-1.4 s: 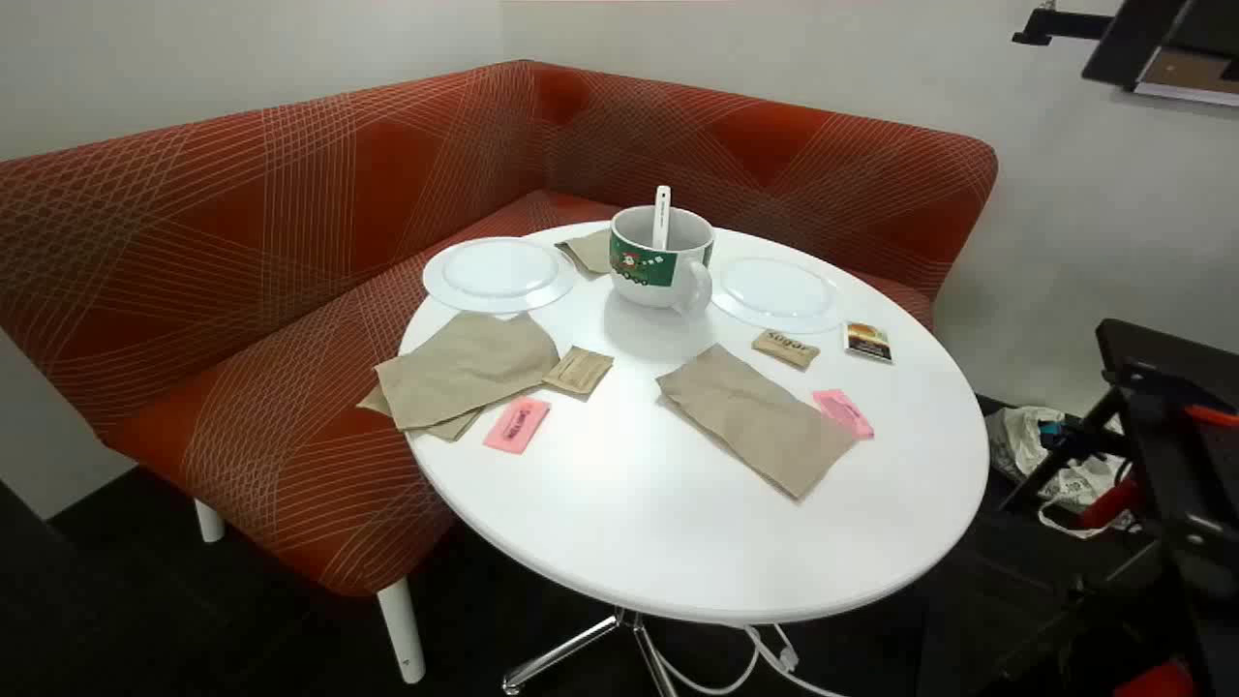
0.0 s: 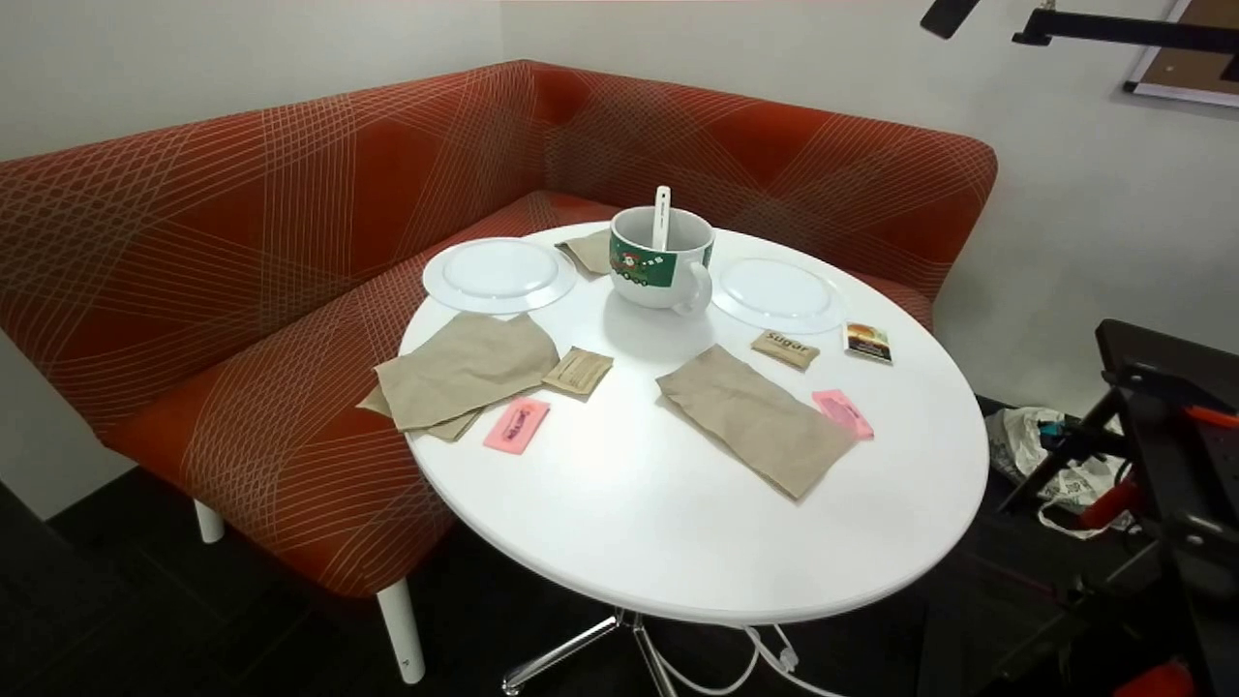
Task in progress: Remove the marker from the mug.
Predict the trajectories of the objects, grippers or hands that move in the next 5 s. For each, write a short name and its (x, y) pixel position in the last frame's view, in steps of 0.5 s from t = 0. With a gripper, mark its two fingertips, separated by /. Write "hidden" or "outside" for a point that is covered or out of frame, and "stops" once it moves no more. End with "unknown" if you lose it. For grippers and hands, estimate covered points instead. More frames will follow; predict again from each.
gripper: (928, 25)/outside (849, 79)/(760, 51) (810, 103)/(722, 81) (807, 107)/(718, 87) (773, 141)/(685, 128) (743, 172)/(661, 165) (722, 197)/(647, 196) (714, 218)/(640, 220) (703, 225)/(640, 227) (690, 239)/(640, 242) (666, 246)/(651, 247)

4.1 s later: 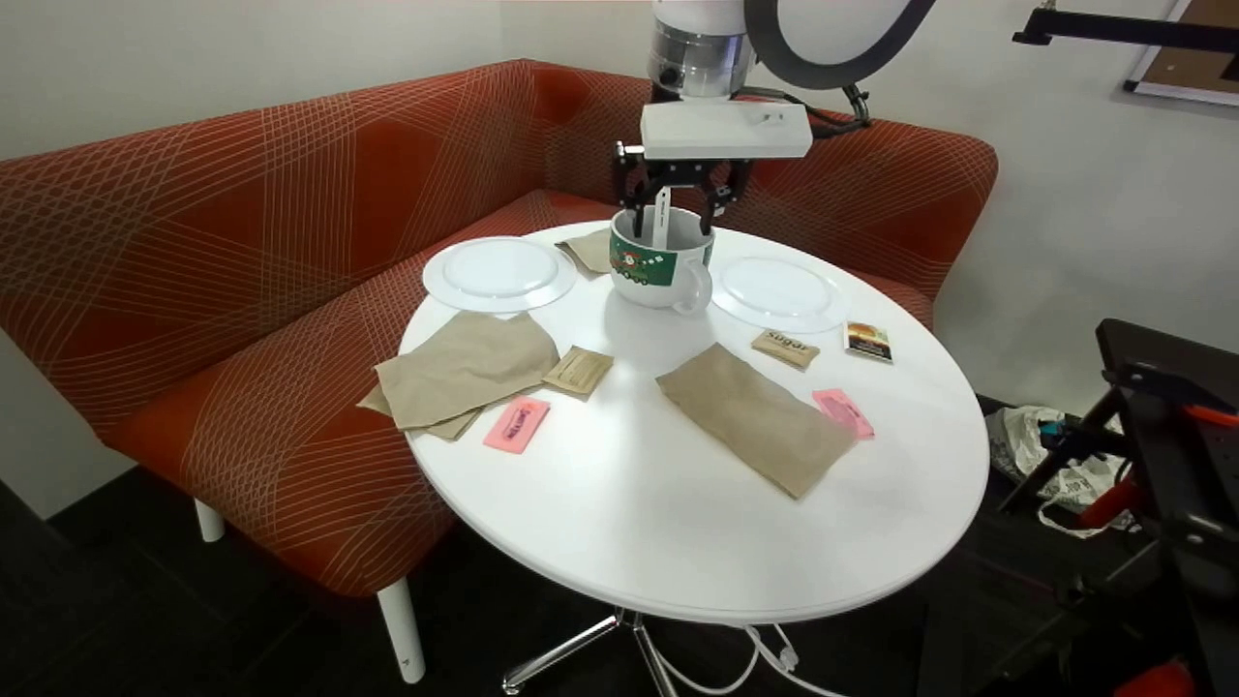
white marker with black cap: (660, 240) (659, 230) (659, 220) (659, 206) (674, 152) (694, 202) (724, 277) (742, 336) (691, 364) (647, 405) (625, 444)
gripper: (702, 228)/(640, 231) (682, 244)/(643, 246) (664, 243)/(649, 244) (664, 199)/(647, 199) (678, 140)/(659, 139) (680, 187)/(660, 188) (728, 280)/(712, 288) (740, 333)/(732, 347) (682, 371)/(681, 386) (643, 404)/(643, 418) (623, 404)/(623, 441)

